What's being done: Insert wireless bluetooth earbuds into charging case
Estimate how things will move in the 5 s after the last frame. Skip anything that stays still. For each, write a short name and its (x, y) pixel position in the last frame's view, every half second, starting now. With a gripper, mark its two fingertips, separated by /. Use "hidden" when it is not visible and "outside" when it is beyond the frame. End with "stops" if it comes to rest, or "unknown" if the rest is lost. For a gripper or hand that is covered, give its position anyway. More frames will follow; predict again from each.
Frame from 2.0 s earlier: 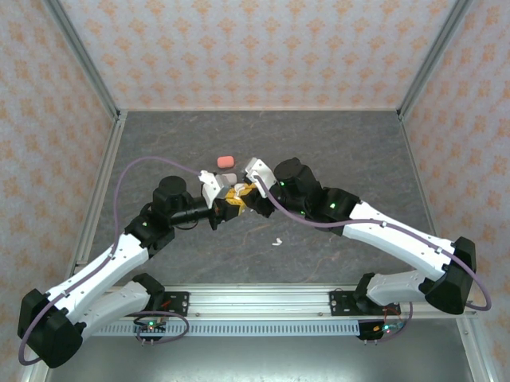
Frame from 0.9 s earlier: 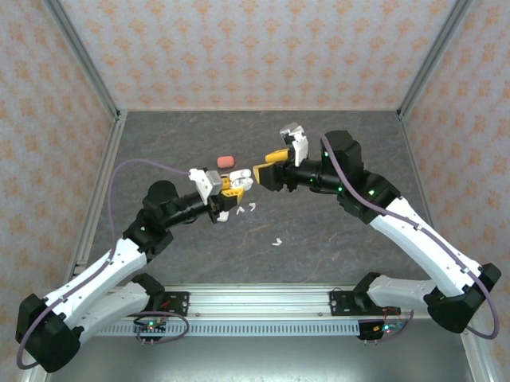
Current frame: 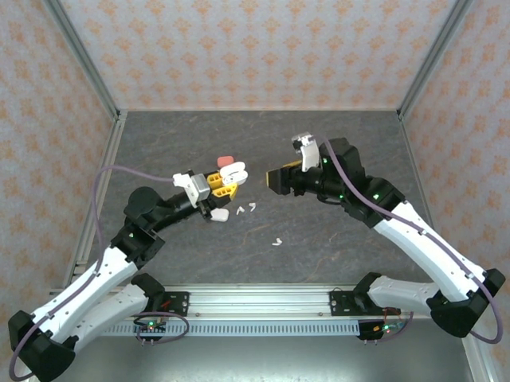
white earbud charging case: (233, 174) (232, 174) (231, 174) (231, 174) (231, 174) (232, 175) (233, 175) (233, 176) (234, 177) (236, 179) (240, 181)
robot's left gripper: (233, 178)/(236, 184) (230, 179)/(233, 184) (229, 179)/(232, 185) (230, 179)/(233, 185) (230, 179)/(233, 185) (232, 179)/(235, 185) (232, 180)/(235, 185) (232, 180)/(235, 186) (232, 180)/(235, 186) (234, 183)/(237, 188) (243, 186)/(246, 190)
robot's right gripper: (265, 178)/(279, 168) (273, 220)/(287, 217) (271, 234)/(283, 232) (270, 242)/(282, 239) (271, 245)/(282, 241) (278, 249)/(287, 245) (271, 242)/(281, 239) (270, 243)/(280, 240) (272, 242)/(277, 240) (271, 214)/(276, 211) (265, 179)/(270, 174)

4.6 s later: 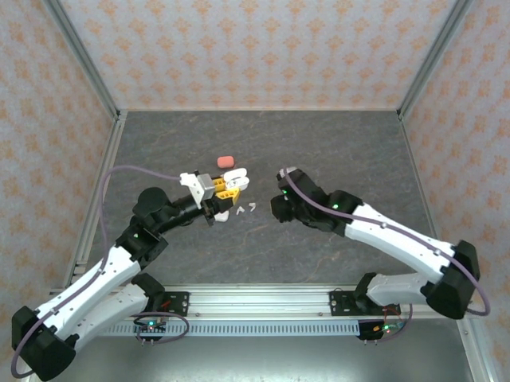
white earbud charging case: (236, 179) (241, 182) (246, 185) (247, 183) (247, 182) (247, 183) (248, 184) (248, 184) (248, 184) (249, 183) hidden
robot's left gripper: (236, 183)/(238, 189) (245, 187)/(248, 191) (247, 188)/(250, 193) (247, 185)/(249, 190) (247, 186)/(250, 191) (247, 185)/(250, 190) (249, 187)/(251, 192) (251, 189)/(253, 194) (249, 186)/(252, 191) (246, 183)/(249, 187) (231, 163)/(235, 164)
robot's right gripper: (271, 206)/(277, 203) (262, 175)/(267, 170) (249, 172)/(253, 167) (249, 180)/(254, 174) (248, 183)/(253, 177) (248, 183)/(260, 168) (254, 181)/(270, 162) (241, 190)/(250, 171) (248, 195)/(254, 173) (255, 192)/(271, 173) (269, 189)/(294, 176)

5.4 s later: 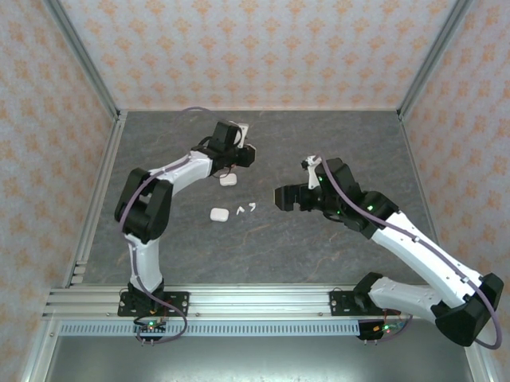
white earbud charging case: (219, 215) (219, 215) (219, 215) (219, 215) (219, 215) (219, 215) (219, 215) (222, 214) (225, 210) (233, 191) (238, 178)
robot's left gripper: (250, 152)/(254, 153) (255, 160)/(259, 160) (250, 160)/(261, 161) (221, 138)/(235, 139) (175, 172)/(196, 169) (164, 195)/(185, 189) (162, 197)/(184, 191) (162, 197)/(185, 191) (177, 191)/(196, 187) (212, 172)/(224, 178) (232, 176)/(239, 182)
robot's right gripper: (275, 198)/(300, 186) (278, 201)/(303, 190) (280, 199)/(307, 188) (271, 198)/(296, 187) (235, 215)/(251, 197) (210, 220)/(221, 202) (212, 224)/(222, 209) (218, 226)/(224, 216) (227, 219)/(232, 209) (237, 193)/(243, 181) (239, 191)/(245, 178)

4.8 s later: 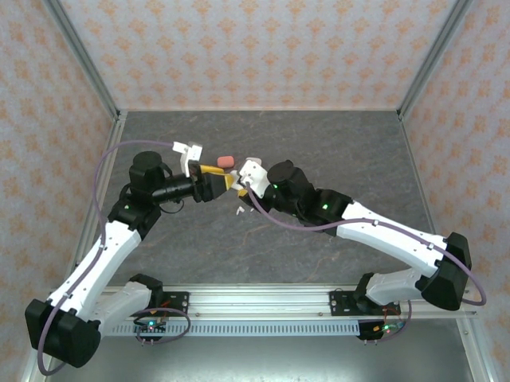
white earbud charging case: (237, 180) (238, 176) (239, 172) (241, 169) (246, 172) (248, 173) (251, 176) (245, 180) (240, 184) stops
robot's left gripper: (224, 172)/(233, 179) (239, 179)/(244, 184) (241, 179)/(243, 181) (238, 175)/(240, 177) (243, 176)/(245, 179) (245, 178)/(247, 181) (247, 182)/(249, 185) (236, 185)/(238, 189) (236, 191)/(237, 195) stops
robot's right gripper: (239, 192)/(244, 179) (240, 189)/(246, 176) (242, 191)/(254, 168) (257, 194)/(272, 166) (256, 179)/(271, 155) (255, 172)/(271, 151) (259, 164)/(276, 144) (263, 166)/(277, 157) (239, 203)/(248, 199) (230, 205)/(237, 201) (232, 212)/(238, 208)

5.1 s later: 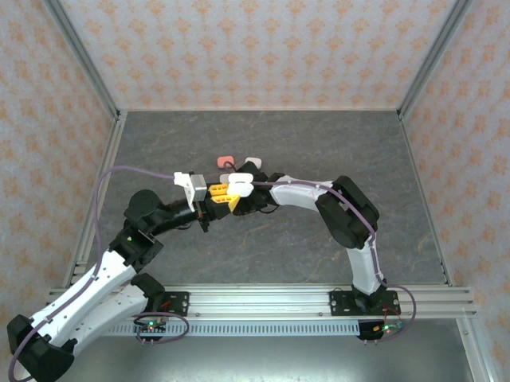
white earbud charging case: (240, 185) (240, 186) (240, 187) (241, 187) (243, 186) (248, 186) (252, 185) (253, 184) (252, 183) (252, 182) (248, 182)
white wireless earbud: hidden (238, 213) (238, 212) hidden hidden (268, 170) (263, 170) (250, 175) (247, 179) (246, 184) (243, 185)
robot's left gripper: (236, 192)/(237, 195) (236, 192)/(238, 196) (236, 192)/(238, 196) (237, 194)/(238, 197) (240, 193)/(241, 197) (244, 191)/(246, 194) (249, 190)/(251, 193) stops
robot's right gripper: (232, 212)/(238, 208) (234, 211)/(237, 209) (235, 212)/(238, 210) (239, 198)/(242, 196) (258, 172)/(262, 170) (270, 162)/(274, 159) (261, 170)/(264, 167) (251, 174)/(254, 170) (248, 179)/(251, 175) (244, 184)/(250, 175) (257, 158)/(275, 141)

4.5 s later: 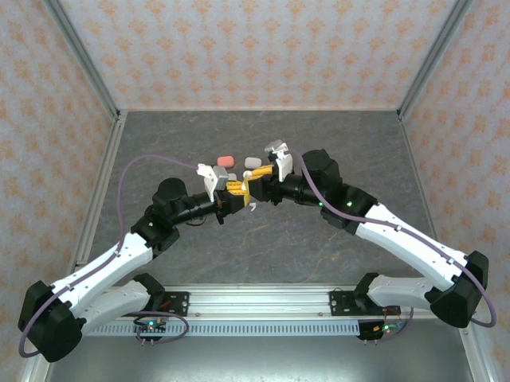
white earbud charging case: (252, 182) (248, 182) (243, 182) (239, 181) (236, 180) stops
white wireless earbud: (246, 185) (243, 185) (239, 185) (236, 185) (233, 185) stops
robot's left gripper: (250, 188)/(251, 191) (247, 186)/(249, 190) (241, 188)/(243, 192) (236, 188)/(237, 191) (233, 187)/(235, 191) stops
robot's right gripper: (243, 184)/(250, 174) (258, 157)/(277, 141) (270, 169)/(296, 157) (263, 180)/(283, 175) (249, 194)/(264, 191) (241, 203)/(256, 198) (247, 210)/(260, 204) (254, 211)/(263, 207) (251, 205)/(261, 201) (248, 205)/(257, 200) (249, 206)/(255, 203)

